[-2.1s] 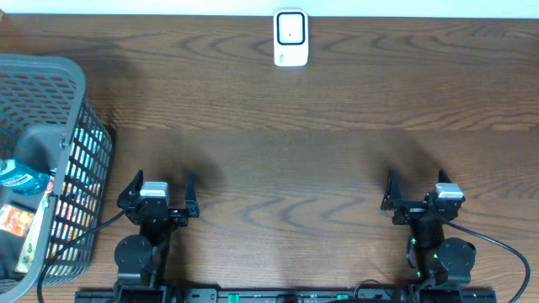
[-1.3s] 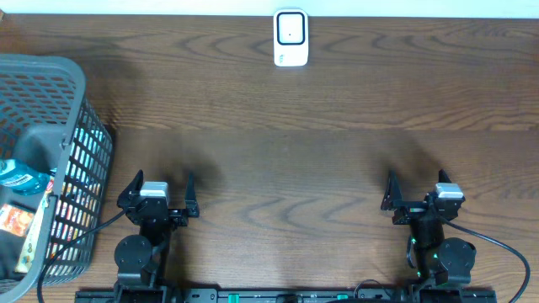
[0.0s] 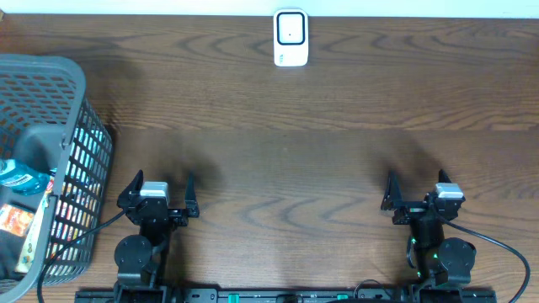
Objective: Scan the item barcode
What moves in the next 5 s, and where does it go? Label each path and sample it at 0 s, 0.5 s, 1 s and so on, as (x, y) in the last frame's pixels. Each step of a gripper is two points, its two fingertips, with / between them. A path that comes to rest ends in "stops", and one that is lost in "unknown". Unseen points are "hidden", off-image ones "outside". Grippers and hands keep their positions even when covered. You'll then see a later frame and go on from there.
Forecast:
robot's left gripper: (143, 171)/(189, 174) (142, 171)/(188, 174) (140, 171)/(186, 174) (142, 171)/(188, 174) (153, 169)/(197, 175) (153, 166)/(199, 173) (158, 158)/(203, 165) (154, 146)/(201, 154) (165, 140)/(210, 155) (157, 131)/(207, 149) (149, 119)/(202, 139)

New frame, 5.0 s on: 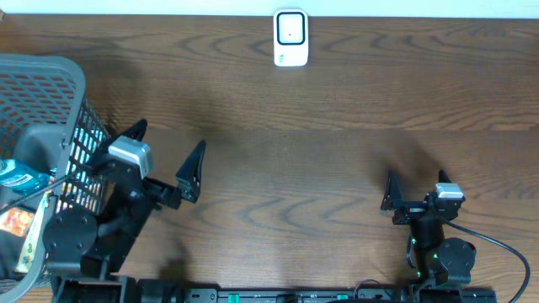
robot's left gripper: (149, 119)/(202, 139) (161, 113)/(210, 129) (158, 120)/(206, 128) (45, 82)/(102, 52) outside outside outside/(1, 137) (3, 185)/(1, 139) (15, 185)/(14, 143) (1, 189)/(3, 151) (5, 182)/(6, 164)

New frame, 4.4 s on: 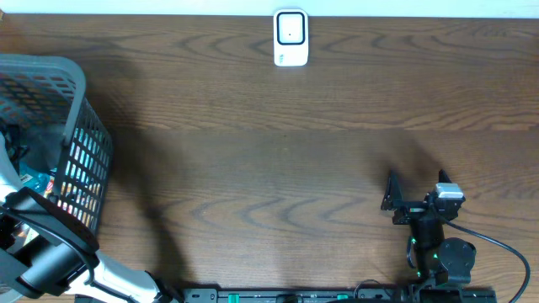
teal mouthwash bottle: (20, 177) (20, 177) (20, 177) (13, 168) (15, 136) (47, 87) (157, 119) (224, 147) (287, 164) (299, 159) (303, 156)
robot's left gripper: (2, 189)/(4, 151) (5, 188)/(6, 158) (5, 181)/(7, 167) outside outside (36, 107)/(34, 88) (141, 132)/(150, 118) (209, 141)/(223, 134) (276, 154)/(290, 158) (292, 148)/(304, 157) (297, 144)/(308, 154)

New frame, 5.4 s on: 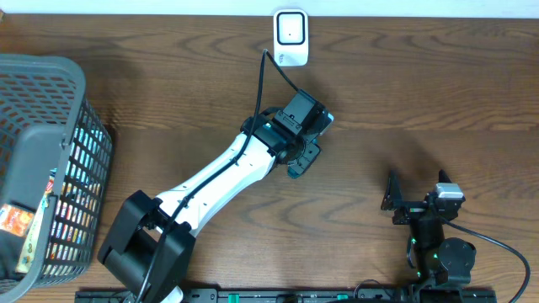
pale yellow snack bag: (54, 219) (54, 219) (54, 219) (54, 219) (54, 219) (54, 219) (54, 219) (54, 219) (51, 221) (41, 194) (27, 145)
robot's left gripper: (295, 142)/(311, 157) (286, 133)/(316, 160) (227, 98)/(274, 123) (16, 119)/(75, 79) outside (15, 235)/outside (37, 238)/(9, 206) (50, 242)/(26, 213) (61, 243)/(49, 229) (56, 223)/(54, 220) outside

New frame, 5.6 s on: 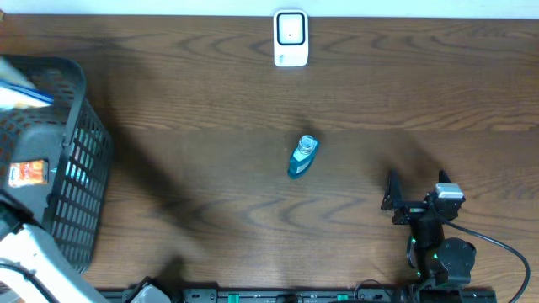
pale yellow snack bag: (10, 86) (86, 86) (150, 88) (164, 97) (186, 112) (218, 133) (227, 145) (244, 155) (257, 163) (251, 160) (252, 162)
robot's left gripper: outside (92, 41)/(92, 41) (166, 75)/(167, 77) (176, 83)/(176, 84) (211, 102)/(212, 104) (228, 123)/(228, 125) (233, 146)/(234, 146) (250, 158)/(253, 159) (251, 149)/(256, 150) (240, 149)/(265, 153) (248, 155)/(250, 156)

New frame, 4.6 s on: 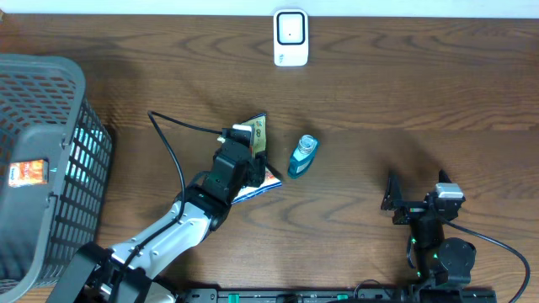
pale yellow snack bag: (250, 160) (252, 163) (256, 164) (259, 166) (259, 165) stops
robot's left gripper: (242, 149)/(262, 152) (247, 158)/(249, 158) (255, 163)/(256, 163) (255, 129)/(256, 129) (253, 145)/(256, 145) (252, 132)/(262, 131) (250, 154)/(256, 152) (269, 178)/(270, 177) (255, 154)/(258, 153) (176, 124)/(222, 116) (35, 113)/(78, 72)

